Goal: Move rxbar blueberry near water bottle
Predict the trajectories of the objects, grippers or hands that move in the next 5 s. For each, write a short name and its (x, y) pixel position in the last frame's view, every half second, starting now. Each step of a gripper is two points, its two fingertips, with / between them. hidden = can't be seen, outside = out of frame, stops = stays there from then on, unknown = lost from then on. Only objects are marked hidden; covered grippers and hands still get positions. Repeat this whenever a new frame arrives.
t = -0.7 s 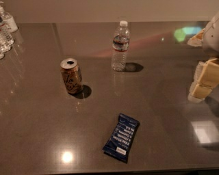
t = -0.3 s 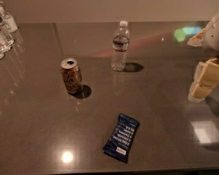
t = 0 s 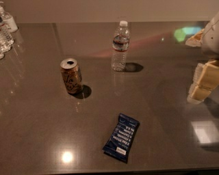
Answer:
blue RXBAR snack bar: (122, 137) (122, 137) (122, 137) (122, 137) (122, 137) (122, 137) (122, 137) (122, 137) (122, 136) (121, 130) (125, 119)
robot gripper: (186, 43)/(192, 102) (169, 50)/(181, 109) (151, 60)/(169, 120) (137, 71)/(158, 131) (126, 80)/(150, 140) (118, 89)/(143, 148) (113, 97)/(138, 154) (111, 103)/(134, 154) (112, 114)/(129, 149) (114, 120)/(125, 142) (119, 112)/(127, 131)

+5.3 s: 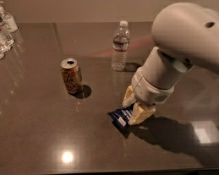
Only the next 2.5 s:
blue RXBAR snack bar: (129, 112) (136, 95) (138, 84) (139, 76) (140, 69) (138, 69)
robot gripper: (124, 105)/(131, 123) (132, 88)/(137, 105) (135, 78)/(140, 93) (136, 70)/(140, 84) (137, 63)/(141, 76) (136, 63)/(139, 76)

